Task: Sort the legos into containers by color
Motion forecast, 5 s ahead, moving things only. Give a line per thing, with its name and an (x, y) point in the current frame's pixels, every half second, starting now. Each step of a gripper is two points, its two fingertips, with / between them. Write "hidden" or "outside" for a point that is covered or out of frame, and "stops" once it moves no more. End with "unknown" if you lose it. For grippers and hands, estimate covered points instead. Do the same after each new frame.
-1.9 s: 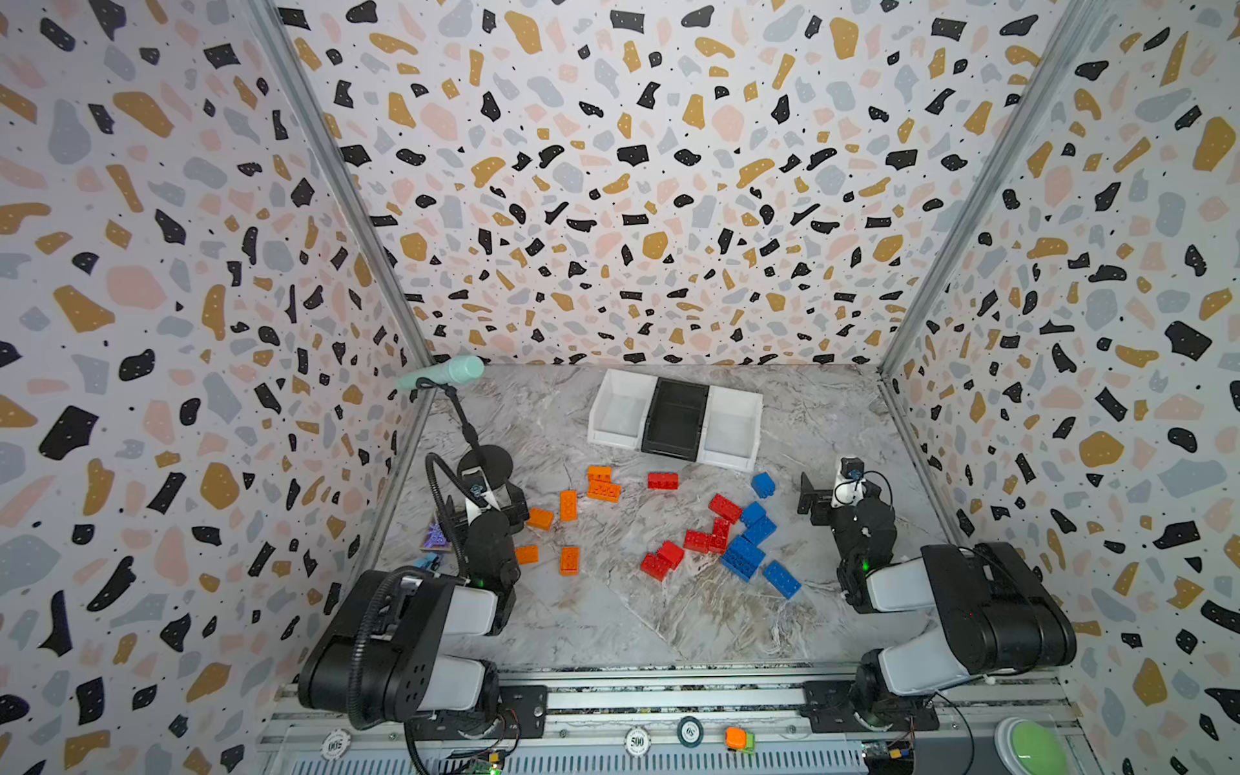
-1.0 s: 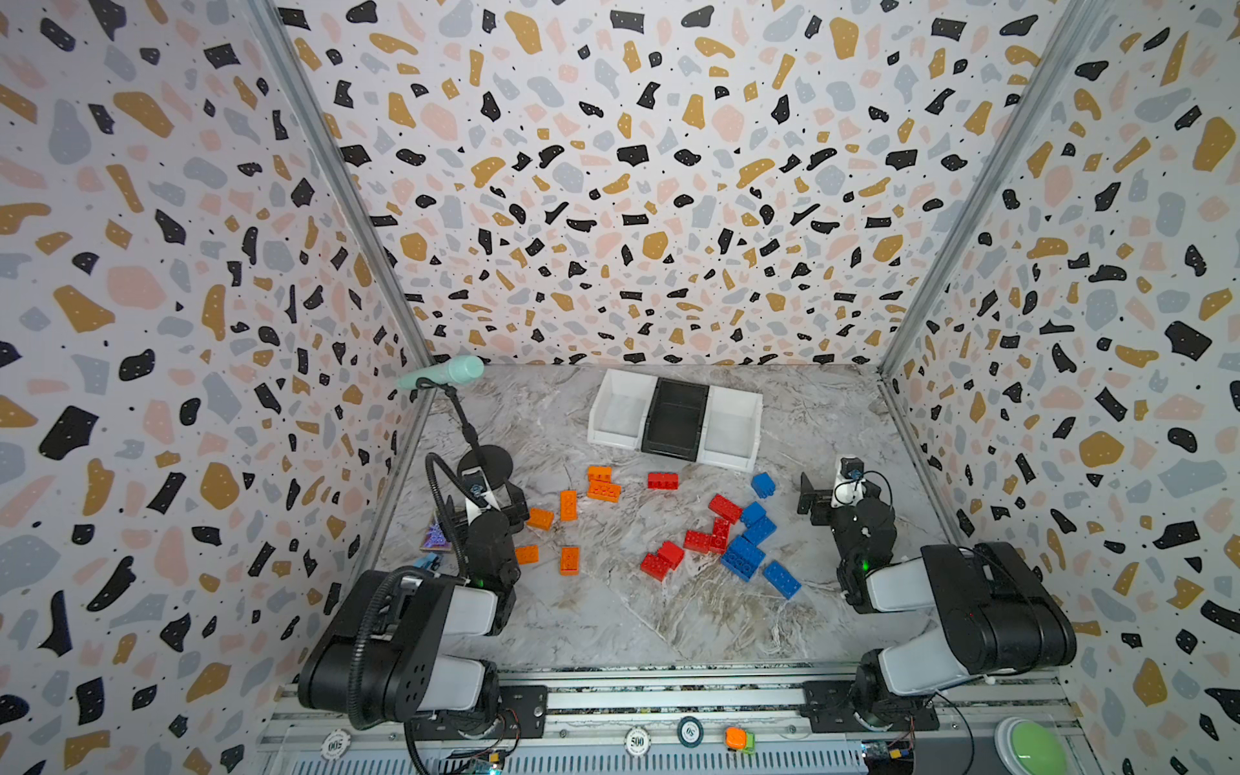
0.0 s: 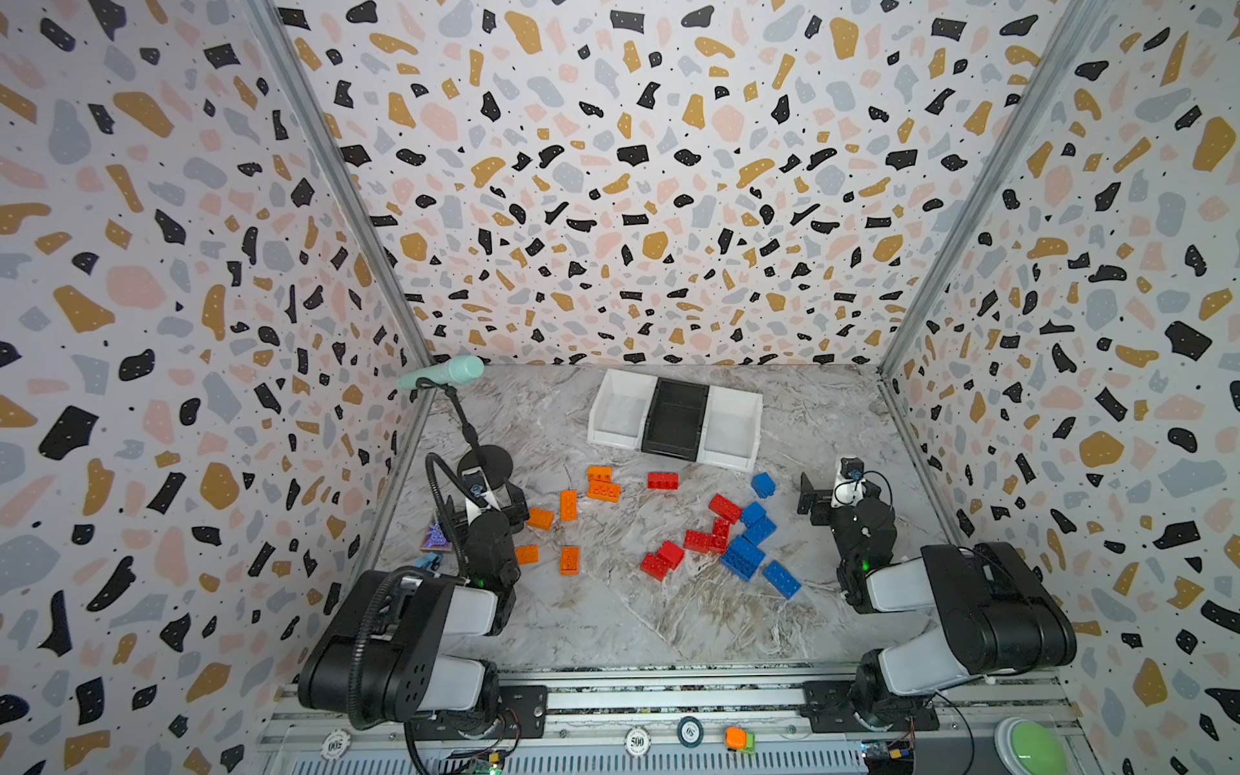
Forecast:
small blue square brick: (763, 484) (763, 484) (763, 484) (763, 484) (763, 484) hidden hidden hidden (748, 415) stops
robot's left gripper: (450, 499)/(503, 482) (450, 499)/(503, 482) (478, 450)/(535, 436) (589, 471)/(642, 487) (610, 474)/(661, 495) (611, 473)/(662, 494) (600, 466)/(653, 485) (580, 478)/(633, 492) (568, 485)/(623, 496) (580, 484)/(633, 498) (620, 503)/(670, 528)
robot's right gripper: (809, 474)/(857, 474) (810, 473)/(858, 474) (811, 429)/(852, 441) (765, 477)/(797, 479) (753, 479)/(780, 478) (755, 480)/(770, 479) (749, 468)/(763, 466) (713, 415)/(726, 414) (741, 404)/(754, 406) (730, 412)/(757, 413) (738, 504)/(764, 502)

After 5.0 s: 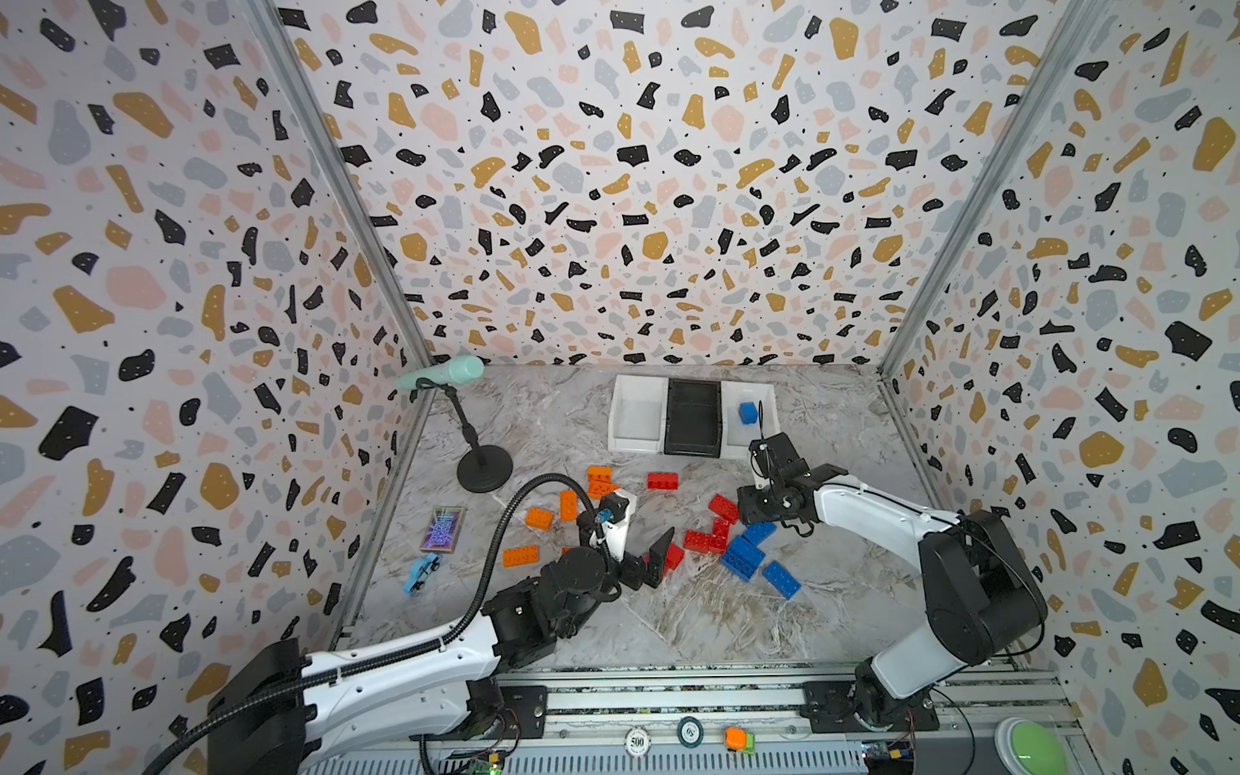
robot's left gripper: (621, 504)/(671, 529) (617, 507)/(669, 531) (622, 505)/(674, 529) (618, 501)/(671, 525) (632, 501)/(683, 528) (644, 492)/(695, 521) (632, 505)/(683, 533) stops
robot's right gripper: (739, 505)/(764, 503) (741, 503)/(762, 501) (743, 508)/(767, 505) (746, 509)/(767, 507) (741, 420)/(761, 420) (737, 413)/(764, 414) (748, 494)/(780, 493) (747, 527)/(780, 526) (750, 526)/(779, 525) (751, 505)/(780, 505) (745, 409)/(773, 410)

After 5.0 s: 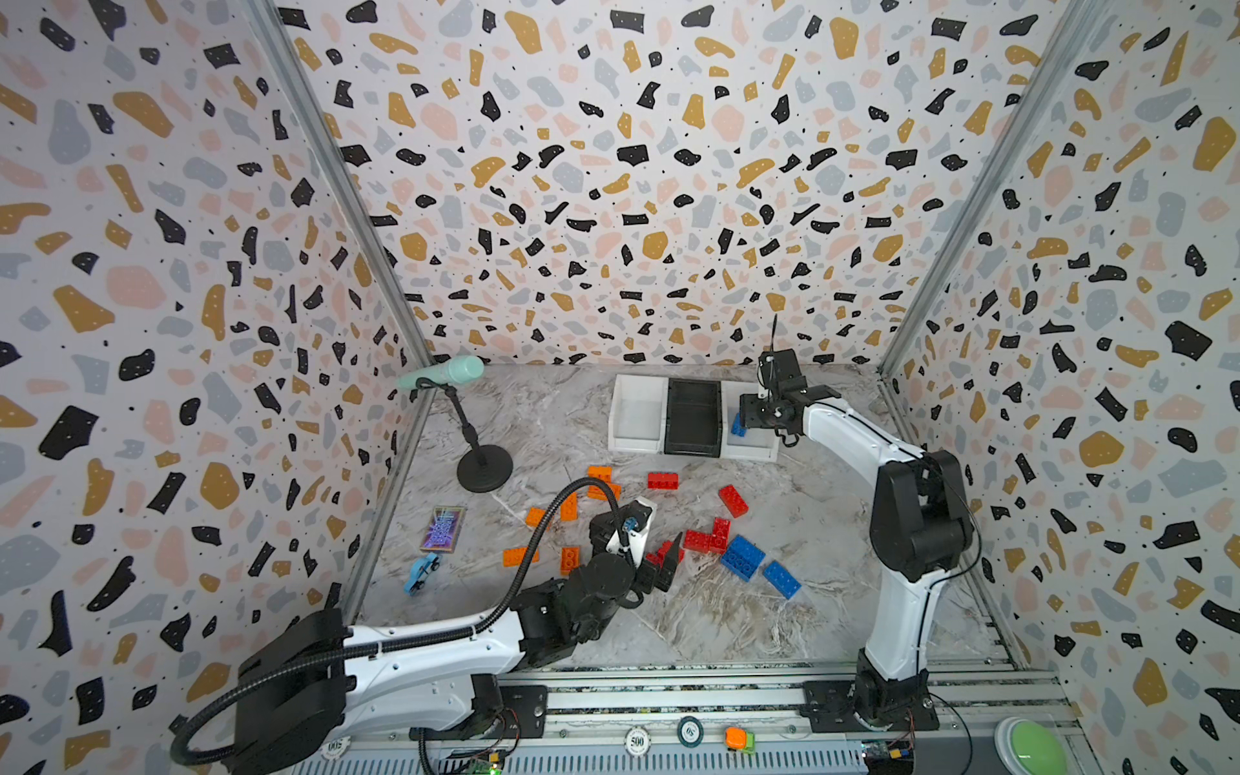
long blue brick: (781, 577) (781, 577) (781, 577) hidden (781, 581) hidden hidden hidden hidden (761, 415) (761, 415)
robot's left gripper: (628, 508)/(680, 535) (649, 495)/(700, 526) (636, 510)/(684, 543) (629, 516)/(676, 546) (628, 518)/(675, 549) (620, 518)/(666, 549) (629, 518)/(677, 549) (640, 497)/(689, 525) (640, 489)/(689, 514) (611, 509)/(658, 533) (605, 512)/(652, 535)
robot's right gripper: (745, 409)/(773, 410) (743, 409)/(774, 409) (736, 532)/(767, 527) (753, 567)/(786, 569) (757, 569)/(790, 573) (763, 578)/(778, 580) (759, 512)/(773, 514) (755, 414)/(768, 416) (741, 410)/(767, 412) (721, 544)/(753, 544) (724, 570)/(758, 572)

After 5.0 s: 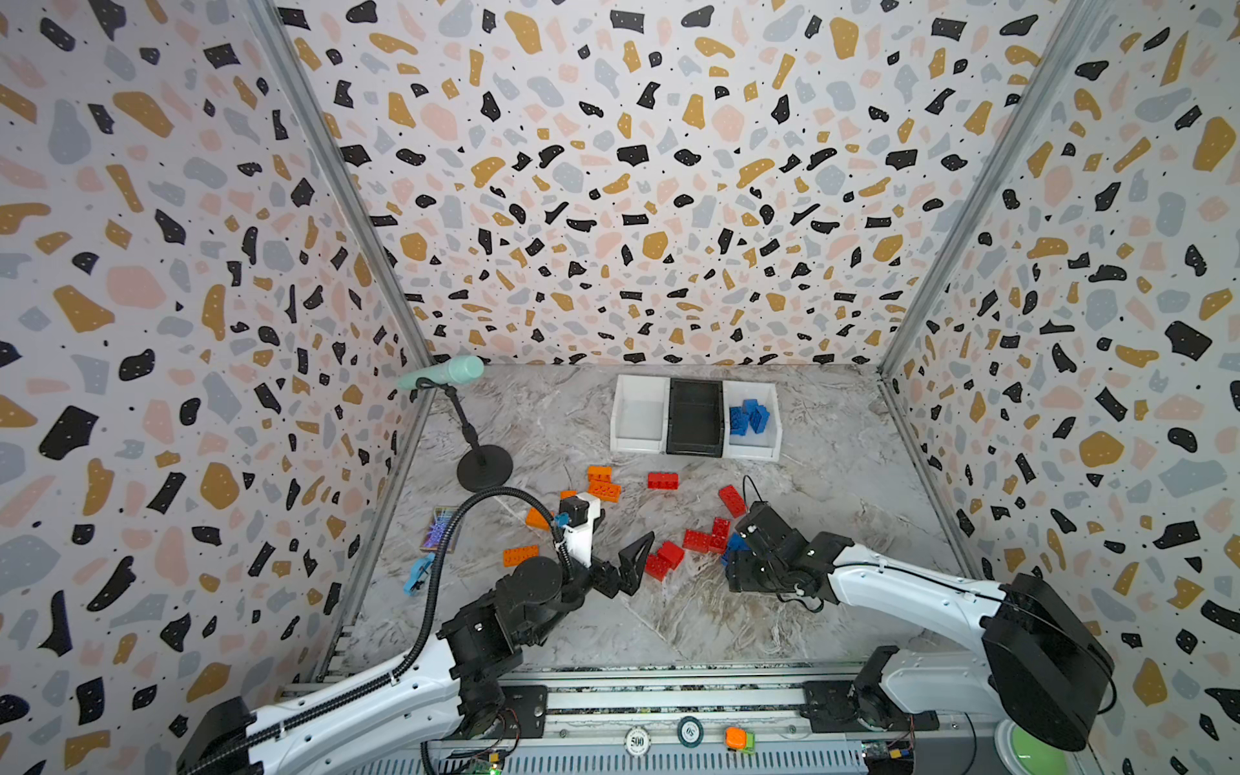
long blue brick: (738, 564) (733, 562) (725, 559) hidden hidden (748, 428) hidden (758, 434) (758, 434) (758, 434) hidden
robot's left gripper: (605, 512)/(652, 535) (604, 514)/(651, 536) (603, 513)/(650, 535) (600, 514)/(648, 534) (611, 509)/(659, 530) (638, 478)/(689, 503) (637, 479)/(688, 505) (614, 512)/(662, 537) (611, 516)/(659, 539) (612, 518)/(661, 541) (635, 491)/(684, 513)
robot's right gripper: (725, 569)/(759, 572) (714, 566)/(747, 564) (705, 576)/(733, 571) (707, 560)/(724, 555) (718, 510)/(732, 508) (743, 411)/(756, 411) (740, 422)/(767, 421) (737, 535)/(763, 531) (727, 542)/(752, 537) (728, 539)/(741, 535) (747, 407)/(760, 407)

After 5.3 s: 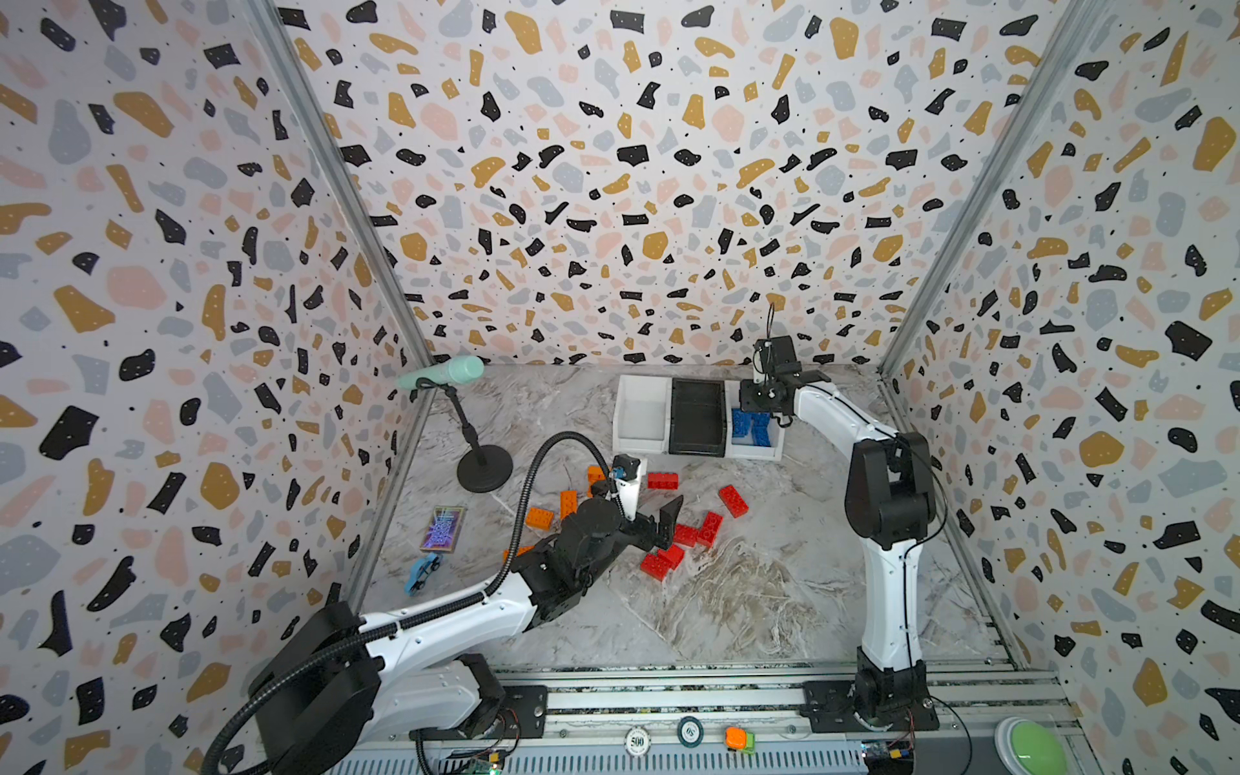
long red brick: (732, 500) (732, 500) (732, 500) hidden hidden hidden (707, 426) (692, 415) hidden hidden hidden
robot's left gripper: (632, 479)/(681, 499) (614, 488)/(662, 503) (605, 510)/(652, 521) (584, 534)/(630, 544) (592, 527)/(640, 537) (605, 517)/(655, 530) (617, 497)/(666, 510) (611, 490)/(661, 502) (595, 497)/(645, 508) (571, 513)/(620, 520) (572, 516)/(621, 522)
robot's right gripper: (742, 394)/(761, 395) (728, 404)/(759, 403) (705, 465)/(737, 460) (716, 505)/(743, 500) (726, 504)/(750, 502) (726, 493)/(738, 491) (703, 405)/(716, 404) (683, 410)/(706, 408) (648, 432)/(672, 422) (648, 472)/(670, 460) (653, 484)/(668, 475)

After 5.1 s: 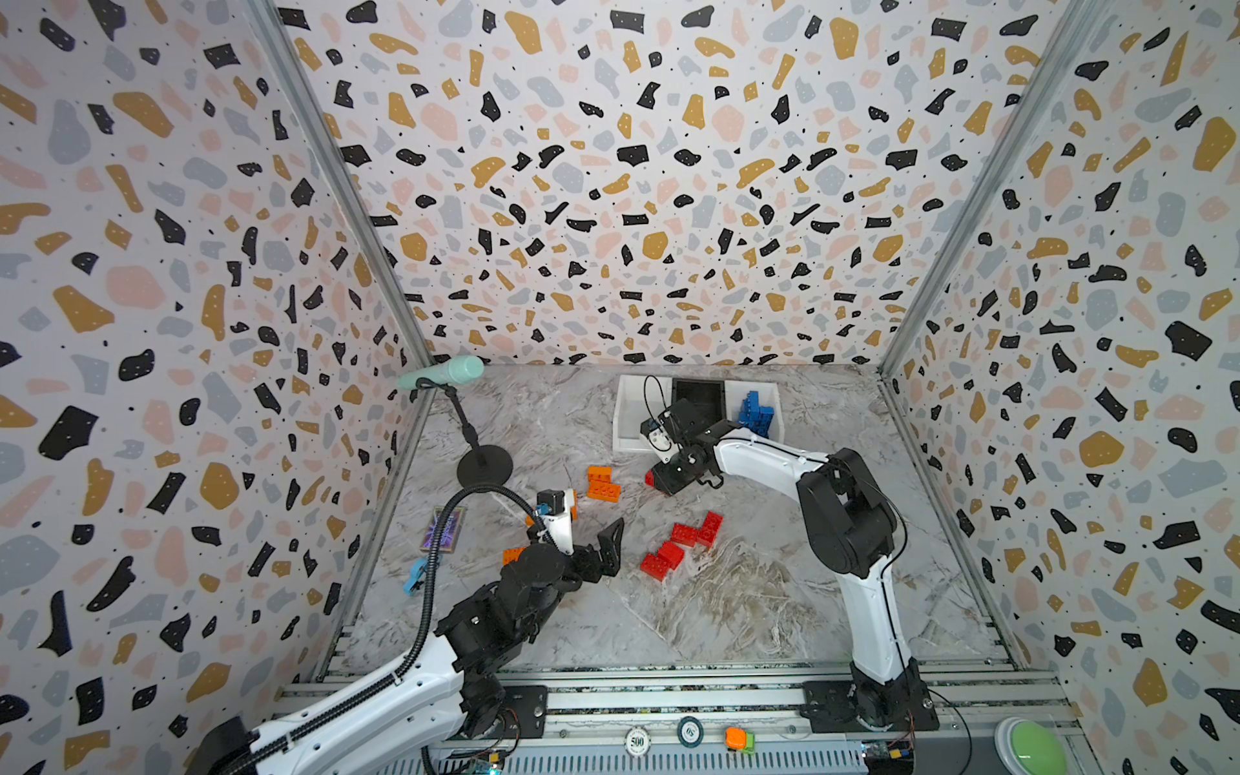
long red brick: (659, 479) (680, 427) (691, 410) stops
long red brick: (709, 527) (709, 527) (709, 527) (709, 527) hidden hidden (709, 504) (706, 458) (703, 413) hidden (711, 413)
robot's left gripper: (572, 515)/(621, 521) (573, 512)/(623, 519) (595, 493)/(646, 503) (588, 493)/(638, 503) (577, 519)/(622, 529) (579, 526)/(623, 537) (580, 527)/(625, 538) (604, 513)/(651, 524) (621, 492)/(669, 503) (580, 516)/(626, 523) (568, 527)/(614, 530)
robot's right gripper: (654, 483)/(666, 475) (667, 450)/(676, 445) (694, 384)/(708, 381) (696, 428)/(718, 424) (700, 521)/(729, 522) (696, 517)/(723, 521) (707, 509)/(721, 511) (704, 396)/(717, 398) (690, 395)/(715, 396) (679, 504)/(704, 498) (666, 528)/(690, 520)

